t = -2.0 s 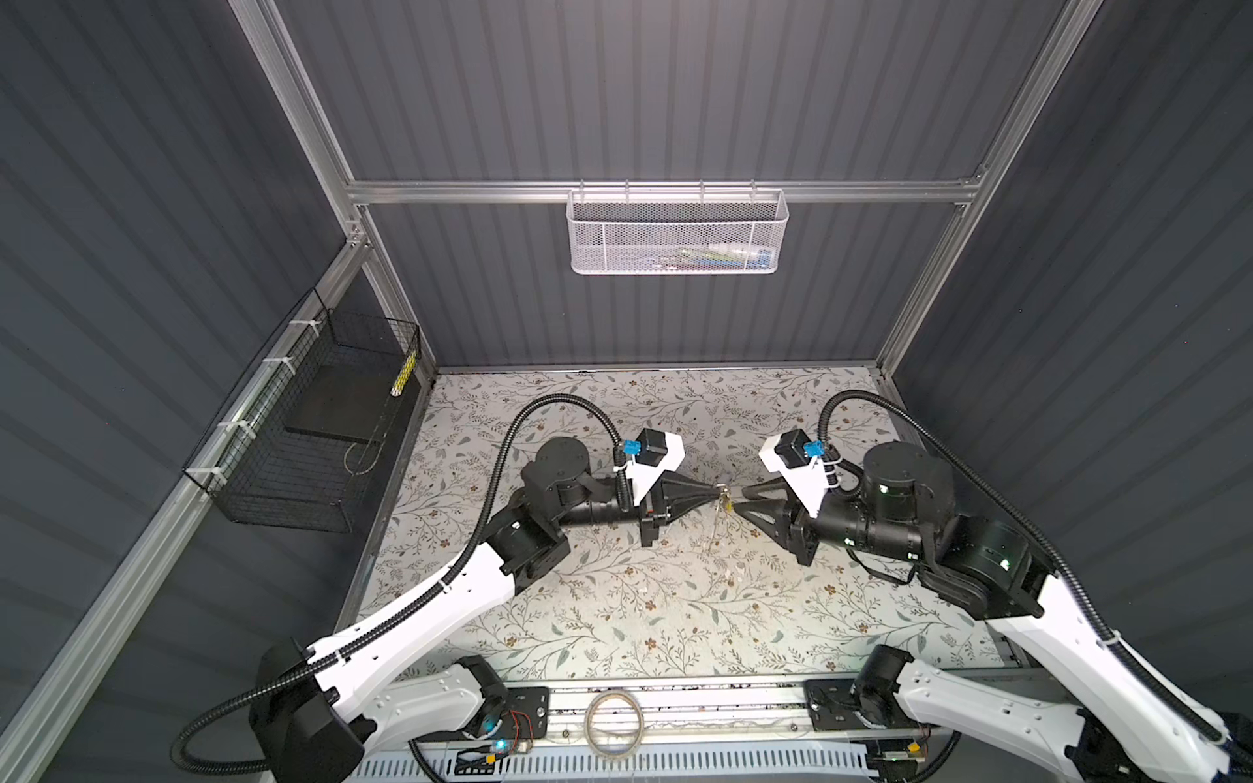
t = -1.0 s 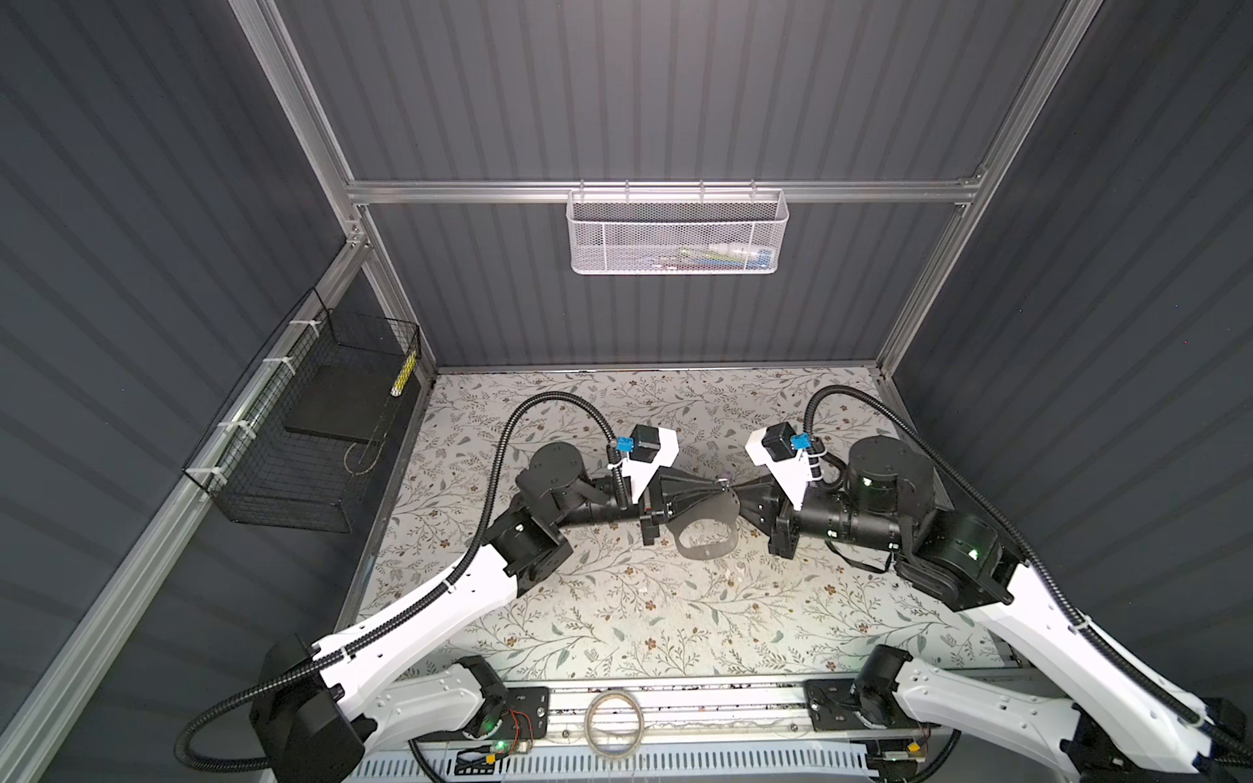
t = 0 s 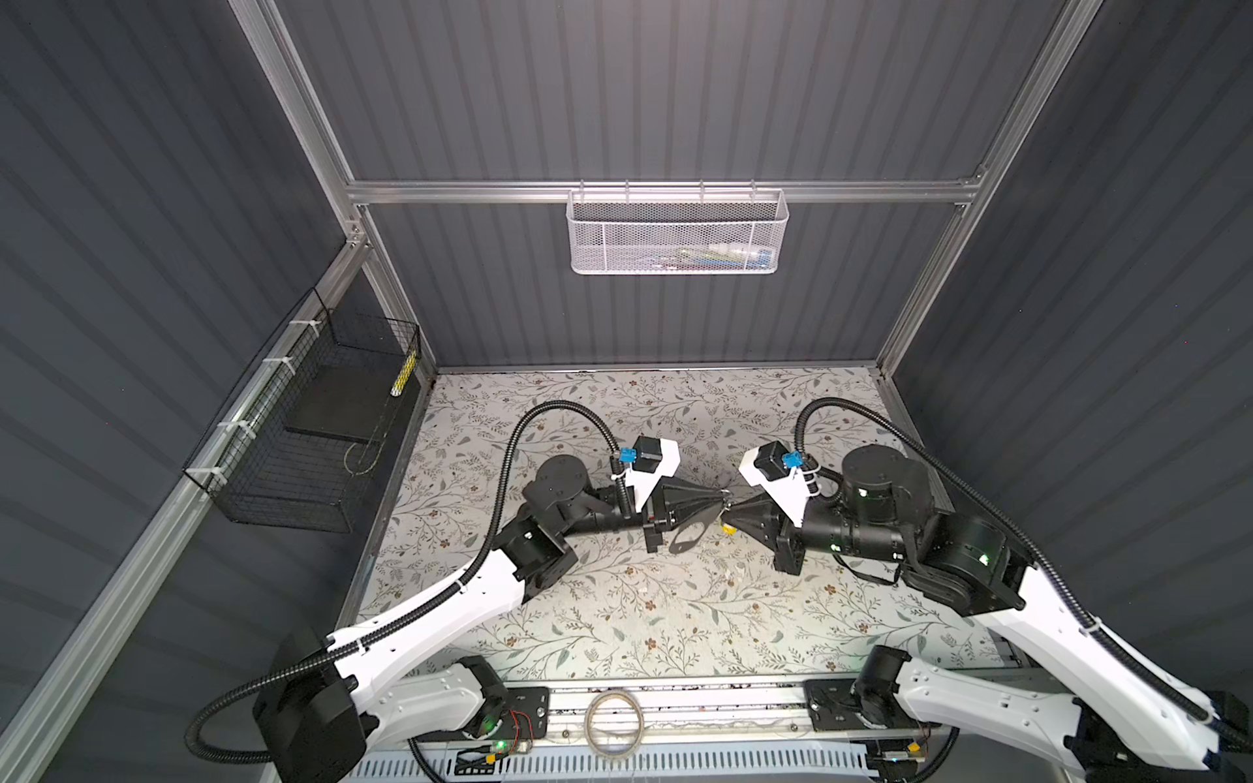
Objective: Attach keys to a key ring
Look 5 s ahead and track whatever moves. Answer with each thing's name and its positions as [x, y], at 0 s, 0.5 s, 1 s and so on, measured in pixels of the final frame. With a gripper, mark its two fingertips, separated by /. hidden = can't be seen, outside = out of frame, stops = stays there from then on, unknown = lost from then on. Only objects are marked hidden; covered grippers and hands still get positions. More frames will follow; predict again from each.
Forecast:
flat metal key ring holder: [695, 525] [711, 518] [720, 518] [725, 523] [732, 534] [729, 531] [714, 516] [698, 463] [713, 442] [689, 437] [671, 431]
yellow-headed key: [728, 525] [744, 513] [751, 499] [747, 499] [740, 500] [735, 493] [729, 478] [694, 448] [717, 427] hidden hidden
robot's left gripper: [720, 494]/[720, 494] [723, 498]/[723, 498] [705, 484]/[714, 503] [703, 491]/[712, 511] [714, 490]/[722, 517] [719, 495]/[726, 522] [724, 511]/[724, 511] [701, 450]/[701, 450] [700, 421]/[701, 421] [673, 417]/[673, 417] [665, 408]/[666, 408]
robot's right gripper: [723, 515]/[723, 515] [739, 503]/[740, 503] [750, 488]/[750, 487] [746, 487]/[747, 486] [739, 490]/[739, 489] [731, 495]/[731, 495] [734, 484]/[734, 484] [740, 462]/[755, 446] [708, 480]/[724, 470] [689, 491]/[703, 481] [675, 489]/[686, 481]

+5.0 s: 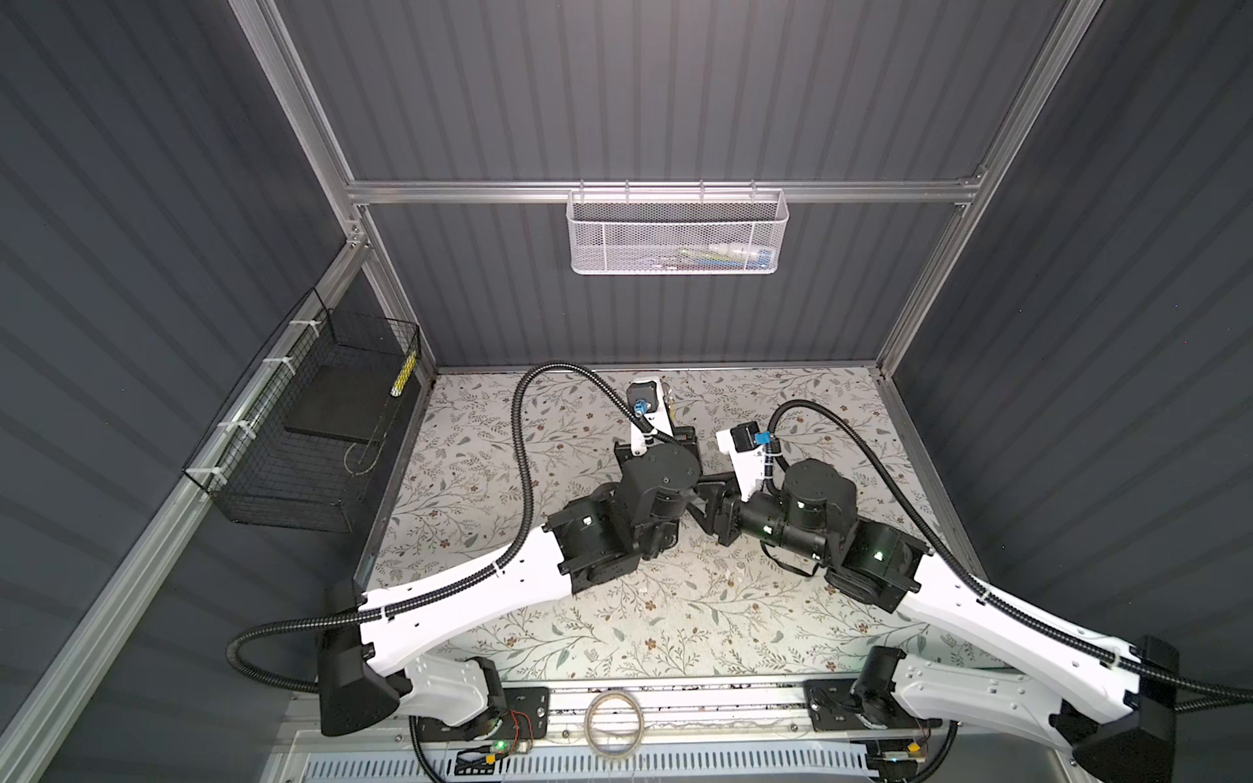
robot's right gripper: [675, 489]/[686, 481] [672, 483]/[682, 476] [672, 477]/[678, 473] [674, 474]/[674, 474] [678, 476]/[678, 476] [685, 471]/[685, 471] [693, 467]/[694, 466] [669, 494]/[682, 484] [665, 488]/[674, 481] [668, 484]/[669, 484] [675, 482]/[675, 482]

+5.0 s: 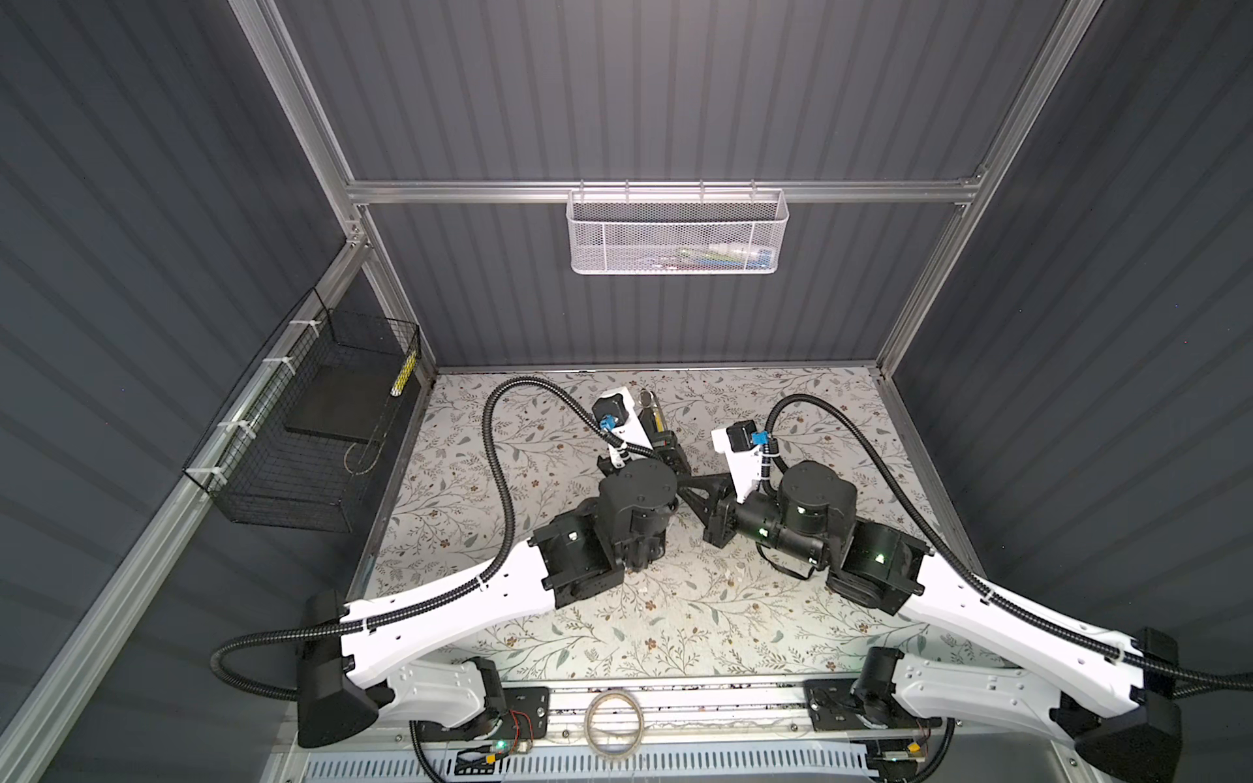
flat metal key ring holder: [660, 429] [656, 427] [689, 483] [688, 446] [686, 458] [689, 480] [692, 485] [693, 487] [691, 489] [684, 485] [675, 480]
yellow-headed key: [658, 417] [651, 414] [708, 520] [655, 454] [655, 492] [671, 537] [686, 539] [691, 537] [678, 541] [673, 536] [670, 527]
robot's left gripper: [648, 410]/[649, 410] [639, 408]/[640, 408] [627, 414]/[641, 407] [614, 418]/[641, 407] [638, 398]/[669, 409] [682, 436]/[705, 464] [670, 423]/[687, 448] [694, 435]/[702, 451] [699, 444]/[704, 454] [700, 450]/[701, 451] [696, 446]/[696, 446]
robot's right gripper: [675, 482]/[675, 482] [680, 473]/[680, 473] [693, 458]/[693, 457] [713, 427]/[713, 427] [713, 428]/[713, 428] [710, 442]/[710, 442] [710, 450]/[710, 450] [708, 452]/[709, 452] [707, 451]/[707, 450] [706, 449]/[706, 449] [706, 448]/[710, 433]

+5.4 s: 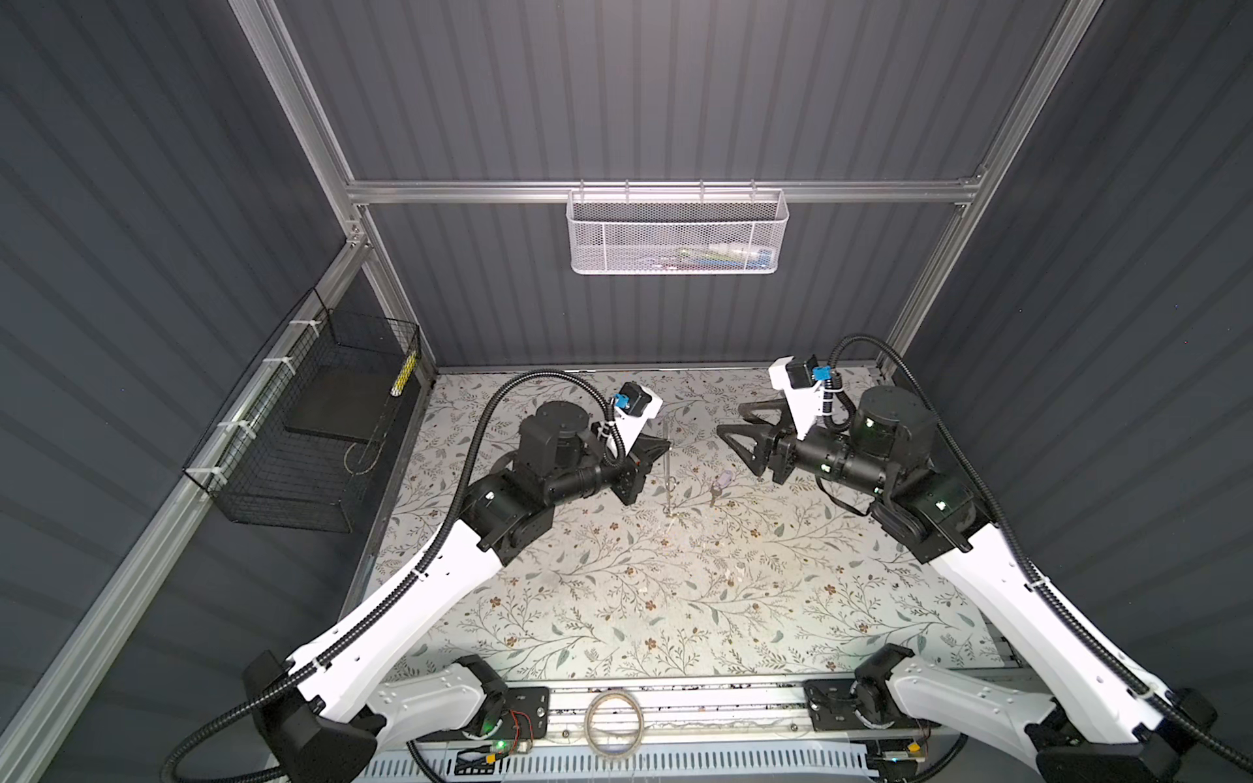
robot's right gripper: [719, 428]/[738, 409] [723, 443]/[746, 437] [727, 465]/[753, 464] [724, 478]/[748, 478] [725, 482]/[744, 482] [722, 479]/[742, 480] [713, 487]/[734, 489] [703, 484]/[724, 486] [688, 474]/[705, 477] stops

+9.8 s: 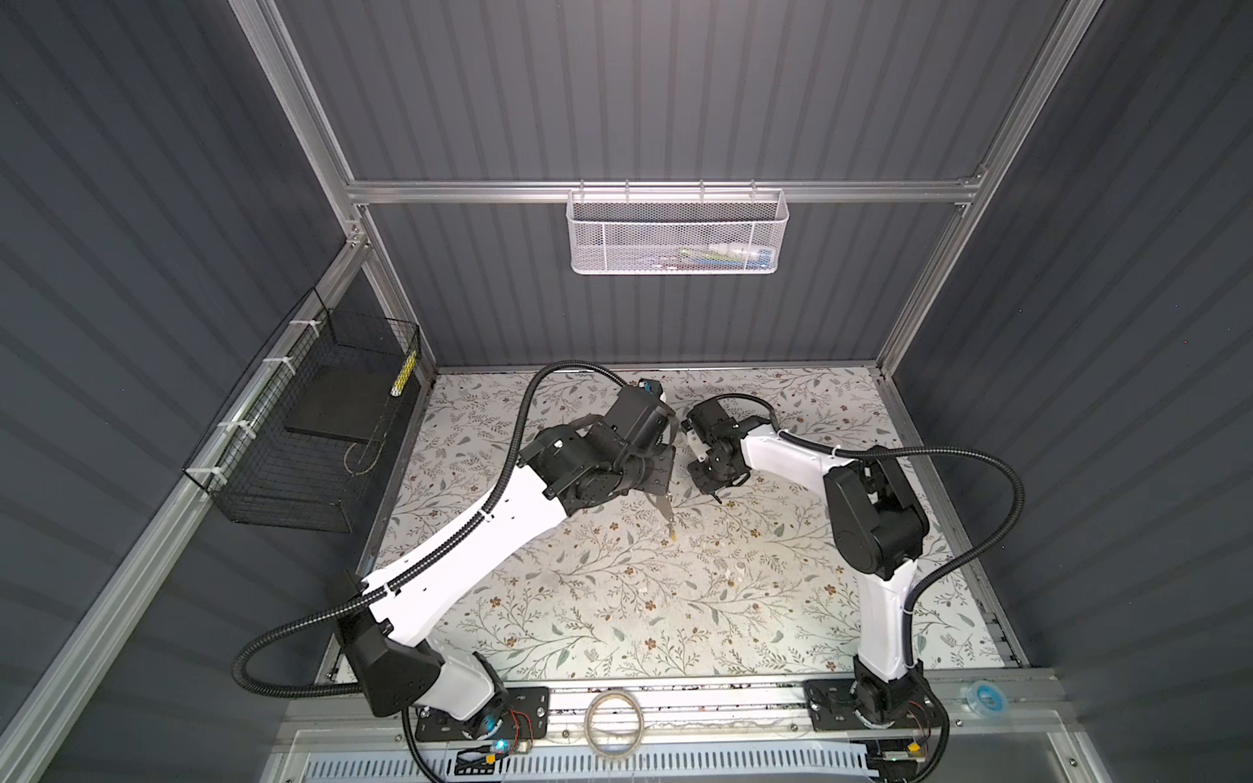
flat metal key ring holder: [662, 495] [662, 495] [662, 495] [663, 495] [666, 494] [670, 493] [682, 493] [691, 495] [698, 497] stops
yellow-headed key: [671, 530] [671, 530] [671, 530] [673, 530] [676, 528] [679, 527] [692, 532] [696, 536] [695, 540] [702, 541] [711, 542]
small silver key: [715, 495] [715, 494] [715, 493] [715, 490] [717, 481] [718, 472] [707, 468] [704, 467] [706, 469] stops
robot's left gripper: [656, 461]/[657, 462] [656, 461]/[657, 462] [656, 461]/[657, 461] [656, 461]/[657, 462] [656, 461]/[657, 461] [664, 458]/[665, 458] [680, 454]/[680, 454] [698, 460]/[698, 460] stops
robot's right gripper: [701, 484]/[713, 477] [703, 485]/[712, 480] [705, 487]/[710, 484] [705, 487]/[710, 484] [708, 485]/[708, 484] [715, 457]/[716, 457] [708, 459]/[708, 459] [710, 465]/[710, 465] [711, 464]/[712, 464] stops

